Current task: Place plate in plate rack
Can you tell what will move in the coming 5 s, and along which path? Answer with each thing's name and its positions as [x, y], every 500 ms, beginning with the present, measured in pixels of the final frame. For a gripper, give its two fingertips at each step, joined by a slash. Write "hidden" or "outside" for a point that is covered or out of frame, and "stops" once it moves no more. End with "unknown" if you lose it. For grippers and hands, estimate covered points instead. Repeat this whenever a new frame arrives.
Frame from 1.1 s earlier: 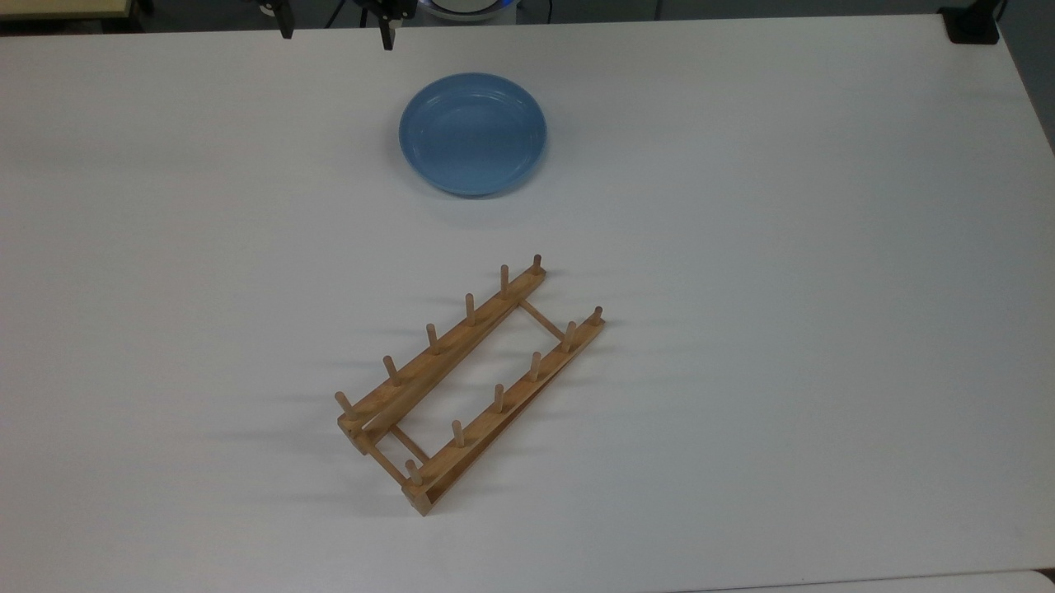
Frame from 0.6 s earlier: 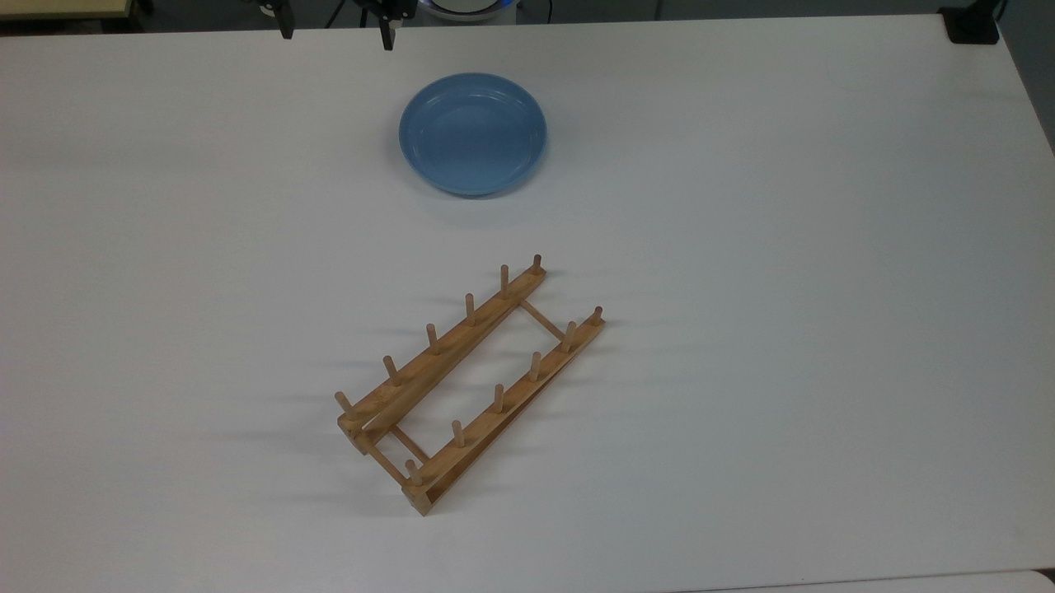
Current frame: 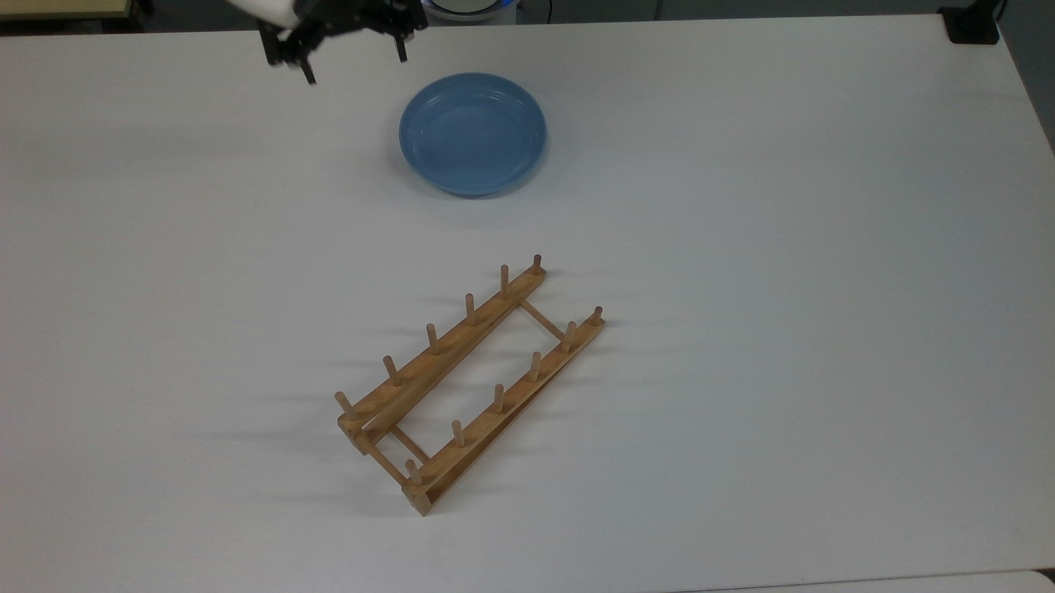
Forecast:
blue plate: [473, 135] [473, 135] [469, 138] [467, 137] [475, 138] [460, 187] [420, 266] [440, 302] [449, 325] [473, 331] [475, 331]
gripper: [314, 74]/[398, 55] [350, 139]/[404, 112] [400, 170]/[416, 161] [402, 164]/[404, 163] [391, 138]/[394, 137] [365, 170]/[368, 170] [318, 202]/[322, 203] [355, 224]/[358, 226] [371, 258]/[375, 260] [386, 259]/[421, 278] [382, 215]/[469, 261]

